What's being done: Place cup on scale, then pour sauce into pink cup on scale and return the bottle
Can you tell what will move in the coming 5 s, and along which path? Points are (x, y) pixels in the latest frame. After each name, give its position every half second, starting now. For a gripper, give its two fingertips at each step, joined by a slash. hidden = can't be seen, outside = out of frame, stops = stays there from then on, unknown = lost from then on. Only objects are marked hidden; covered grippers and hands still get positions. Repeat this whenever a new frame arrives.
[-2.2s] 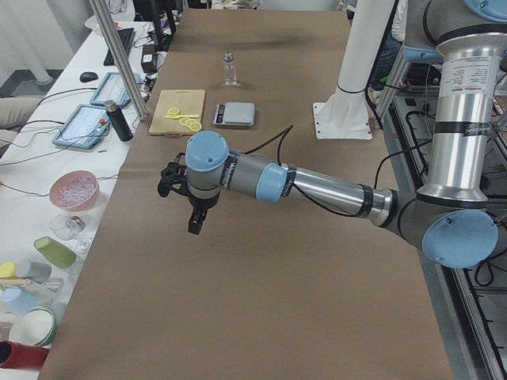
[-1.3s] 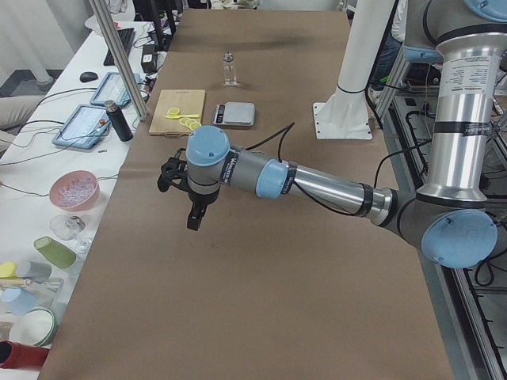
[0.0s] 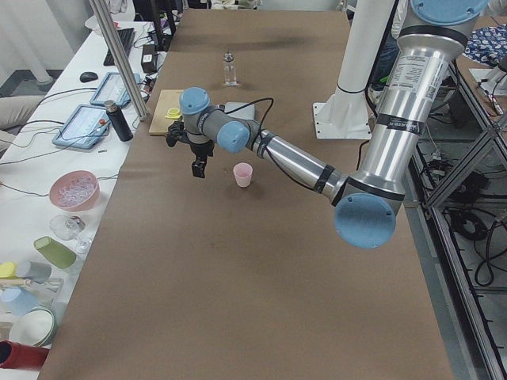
pink cup: (242, 175) (242, 175) (242, 175) (242, 175) (242, 175) (242, 175) (242, 175) (242, 175) (242, 162) (241, 138) (244, 118)
robot's left gripper: (203, 177)/(211, 157) (215, 173)/(223, 155) (222, 173)/(229, 156) (225, 178)/(232, 161) (227, 188)/(235, 171) (230, 188)/(238, 171) (233, 187)/(241, 171) (236, 182)/(239, 177) (237, 175)/(237, 174) (234, 145)/(234, 144) (241, 120)/(241, 119)
robot's right gripper: (236, 4)/outside (237, 6)/outside (238, 12)/(236, 6) (240, 22)/(235, 17) (241, 30)/(236, 24) (242, 31)/(237, 26) (242, 31)/(237, 26) (243, 32)/(238, 27) (244, 34)/(238, 29) (244, 37)/(237, 32) (244, 40)/(237, 35)

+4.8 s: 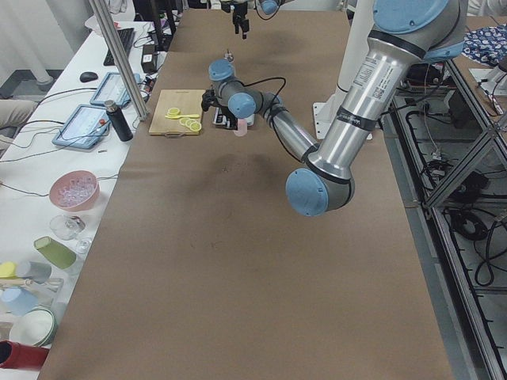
pink cup: (240, 126) (246, 111) (242, 106) (239, 101) stops
robot's left gripper: (235, 131)/(235, 130) (243, 112)/(243, 112) (240, 103)/(240, 103) (235, 102)/(235, 102) (235, 104)/(235, 104) (236, 107)/(236, 107) (235, 106)/(235, 105) (233, 107)/(236, 98) (230, 104)/(234, 90) (221, 107)/(226, 91) (208, 127)/(215, 111)
robot's right gripper: (244, 38)/(237, 34) (244, 41)/(236, 37) (243, 43)/(236, 38) (242, 46)/(234, 41) (241, 46)/(233, 40) (241, 46)/(233, 40) (241, 46)/(233, 40) (241, 46)/(233, 40) (241, 45)/(233, 40) (240, 46)/(232, 40) (243, 51)/(235, 46)

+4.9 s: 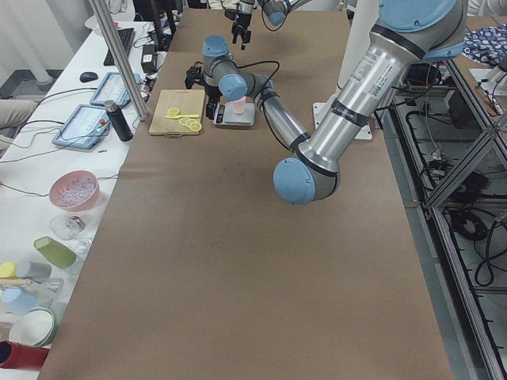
robot's left gripper: (210, 121)/(216, 105) (201, 142)/(209, 125) (196, 150)/(205, 134) (197, 150)/(206, 133) (197, 149)/(206, 132) stops
robot's right gripper: (242, 50)/(234, 44) (246, 58)/(238, 52) (247, 65)/(239, 58) (244, 66)/(236, 59) (243, 66)/(235, 58) (239, 64)/(232, 56) (235, 67)/(228, 58) (235, 70)/(228, 61) (233, 74)/(226, 67) stops

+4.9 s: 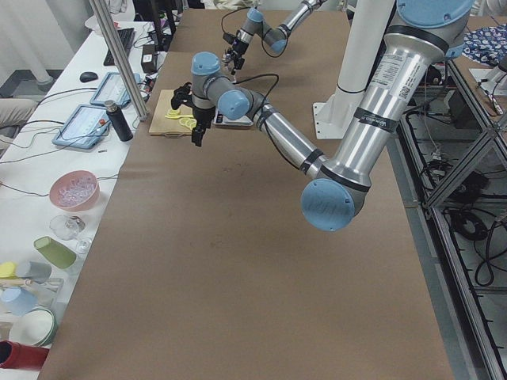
clear glass sauce bottle: (229, 70) (229, 69) (229, 69) (228, 66) (227, 62) (230, 62) (233, 62) (236, 62) stops
robot's left gripper: (198, 146)/(207, 129) (198, 146)/(207, 129) (198, 147)/(207, 130) (198, 147)/(207, 130) (198, 146)/(207, 130) (198, 146)/(207, 129) (197, 151)/(206, 134) (193, 166)/(203, 147) (194, 179)/(204, 159) (196, 186)/(205, 165) (198, 191)/(207, 170)
robot's right gripper: (231, 74)/(225, 67) (231, 74)/(224, 68) (230, 74)/(225, 69) (229, 73)/(224, 68) (229, 64)/(224, 58) (232, 63)/(228, 55) (235, 65)/(230, 56) (237, 68)/(232, 58) (242, 70)/(235, 60) stops

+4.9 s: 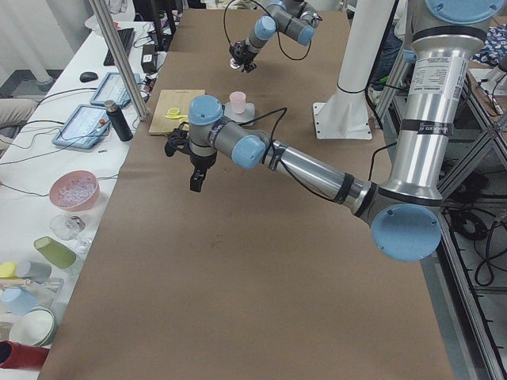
clear glass sauce bottle: (239, 64) (240, 65) (240, 66) (239, 69) stops

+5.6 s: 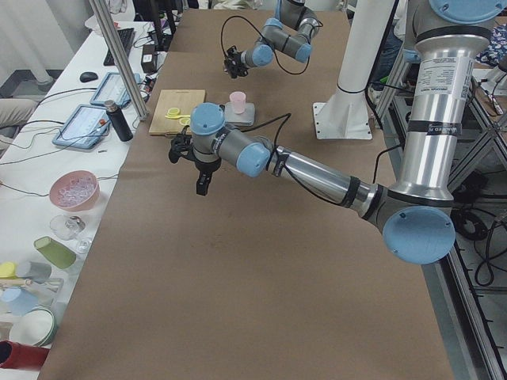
clear glass sauce bottle: (233, 67) (224, 65) (219, 62) (218, 60) (218, 57) stops
robot's left gripper: (204, 192)/(212, 170) (202, 191)/(210, 168) (198, 187)/(207, 164) (197, 184)/(205, 161) (196, 182)/(205, 159) (194, 184)/(203, 161) (192, 187)/(202, 163) stops
robot's right gripper: (233, 69)/(227, 57) (226, 70)/(220, 59) (221, 68)/(215, 58) (219, 65)/(214, 56) (220, 64)/(216, 55) stops

